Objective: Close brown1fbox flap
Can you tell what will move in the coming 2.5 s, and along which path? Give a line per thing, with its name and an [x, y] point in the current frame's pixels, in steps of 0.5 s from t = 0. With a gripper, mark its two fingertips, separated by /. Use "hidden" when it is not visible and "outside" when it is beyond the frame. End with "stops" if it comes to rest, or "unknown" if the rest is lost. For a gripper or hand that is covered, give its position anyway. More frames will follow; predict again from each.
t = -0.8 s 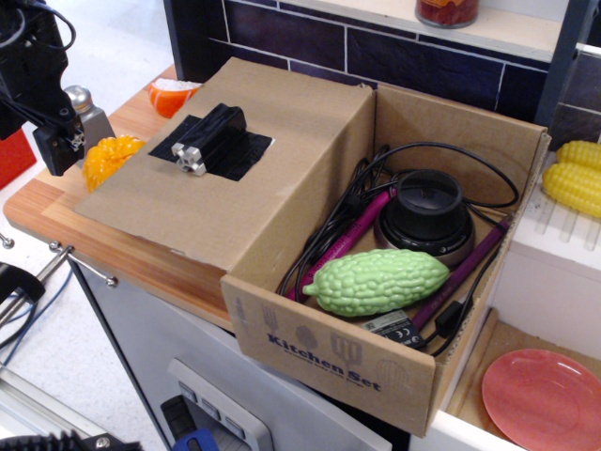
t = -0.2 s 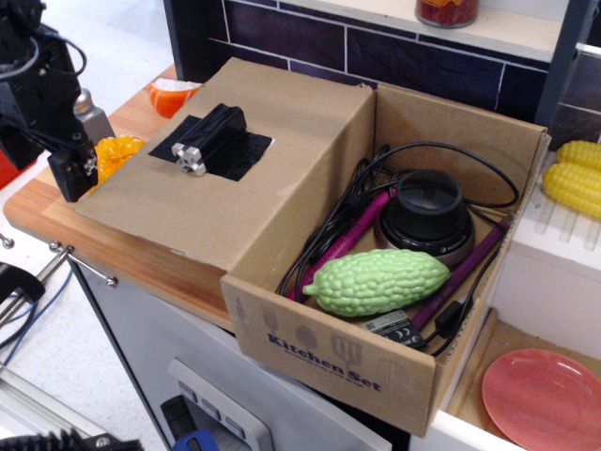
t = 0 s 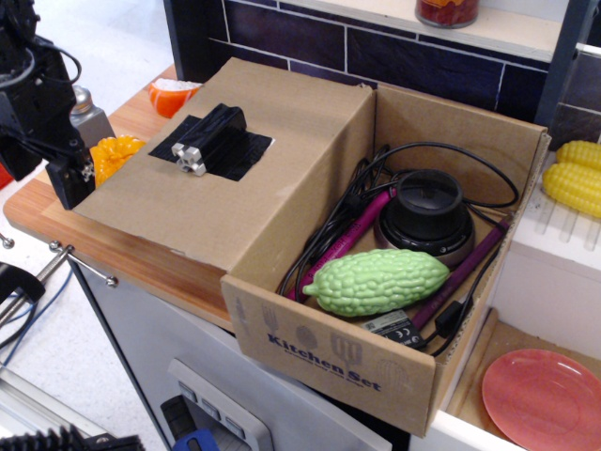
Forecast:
brown cardboard box flap: [224, 160] [222, 157] [224, 144] [228, 117] [261, 106] [336, 121]
black robot gripper: [72, 206]/[20, 178] [81, 193]/[37, 188] [92, 163]/[49, 169] [106, 104]/[55, 104] [174, 77]/[110, 59] [322, 97]/[237, 43]

